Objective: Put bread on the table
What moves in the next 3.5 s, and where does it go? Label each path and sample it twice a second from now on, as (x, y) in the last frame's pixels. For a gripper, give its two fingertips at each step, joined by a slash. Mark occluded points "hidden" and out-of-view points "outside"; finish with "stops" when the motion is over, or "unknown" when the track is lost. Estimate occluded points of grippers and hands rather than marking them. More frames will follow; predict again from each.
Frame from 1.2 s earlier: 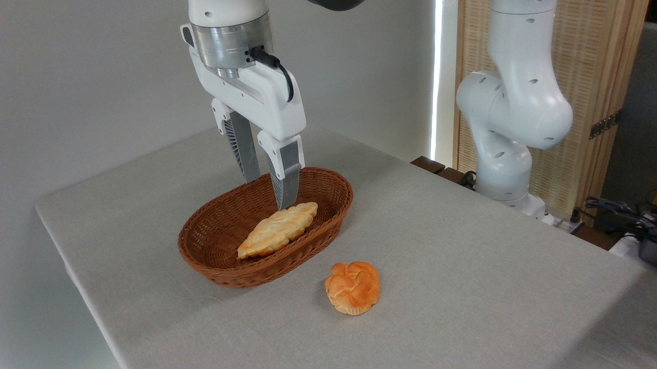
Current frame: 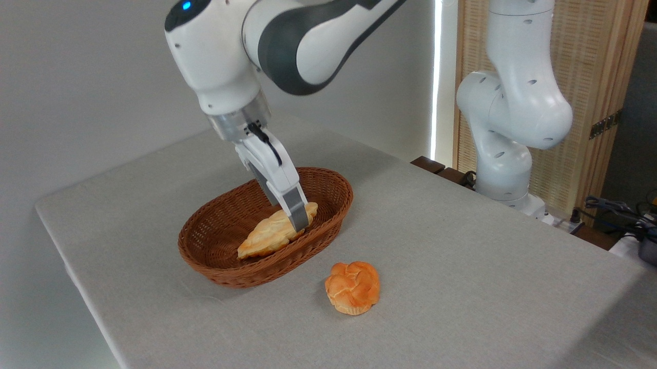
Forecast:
golden croissant: (277, 231) (268, 221) (261, 213) (261, 213) (262, 216) (272, 232) (284, 251) (296, 271)
robot gripper: (302, 232)/(277, 209) (293, 234)/(270, 210) (285, 236)/(264, 210) (285, 234)/(264, 210) (277, 227)/(265, 212) (286, 241)/(275, 227) (300, 261)/(288, 245) (313, 280)/(300, 264)

